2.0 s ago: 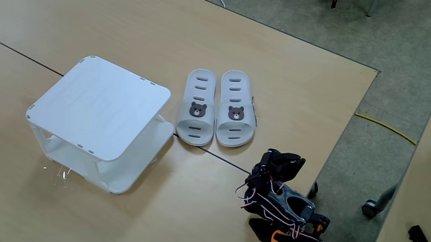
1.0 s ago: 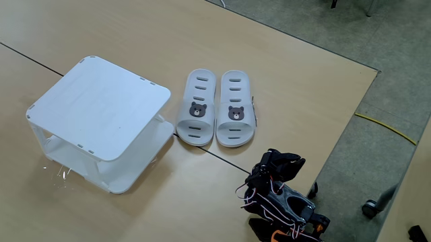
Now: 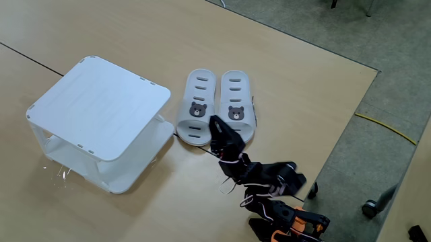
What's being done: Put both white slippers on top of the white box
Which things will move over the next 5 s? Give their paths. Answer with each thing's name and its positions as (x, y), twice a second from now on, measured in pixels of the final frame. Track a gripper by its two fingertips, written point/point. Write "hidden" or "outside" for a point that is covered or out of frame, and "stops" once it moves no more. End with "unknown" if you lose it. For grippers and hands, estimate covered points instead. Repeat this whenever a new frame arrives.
white slipper with bear face: (197, 108) (197, 108) (197, 108) (197, 107) (197, 100) (199, 88) (200, 75) (178, 81) (122, 116) (94, 128) (86, 118)
black robot gripper: (214, 115)/(210, 117) (195, 133)/(193, 136) (192, 126)/(188, 136) (195, 111)/(190, 125) (199, 95)/(195, 110) (201, 81)/(198, 93) (203, 67)/(200, 77) (186, 70)/(184, 78) (140, 99)/(140, 106) (106, 106)/(107, 115) (96, 96)/(100, 108)

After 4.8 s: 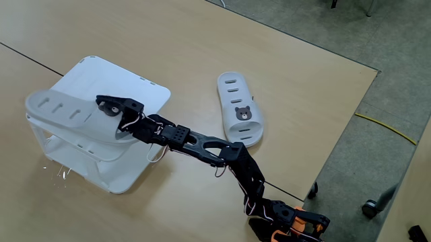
white slipper with bear face: (85, 117) (88, 121) (90, 123) stops
black robot gripper: (96, 96)/(98, 105) (97, 95)/(102, 112) (97, 96)/(105, 119) (102, 100)/(111, 126) (121, 95)/(125, 122) (177, 90)/(176, 104) (207, 110)/(206, 115) (222, 124)/(220, 129) (238, 127)/(237, 134) (244, 121)/(241, 132) (243, 111)/(240, 122)

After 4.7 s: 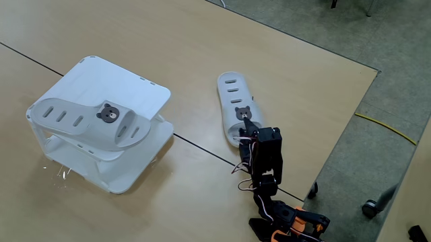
white slipper with bear face: (239, 110) (239, 108) (239, 106) (240, 95) (233, 72) (188, 74) (149, 80) (129, 79) (118, 79) (119, 84) (119, 86)
black robot gripper: (244, 116)/(240, 128) (243, 108)/(239, 118) (243, 100)/(239, 108) (242, 79)/(239, 86) (232, 56)/(231, 64) (192, 61)/(192, 68) (153, 65)/(154, 72) (132, 65)/(135, 72) (121, 67)/(124, 74) (119, 72)/(124, 85) (116, 73)/(123, 93)

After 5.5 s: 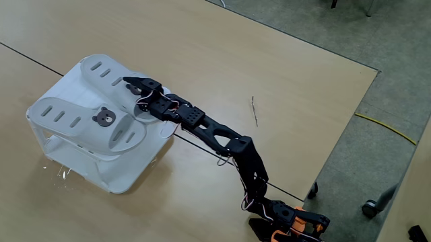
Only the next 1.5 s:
black robot gripper: (123, 78)/(129, 98) (135, 80)/(138, 101) (158, 73)/(155, 81) (243, 107)/(247, 111)

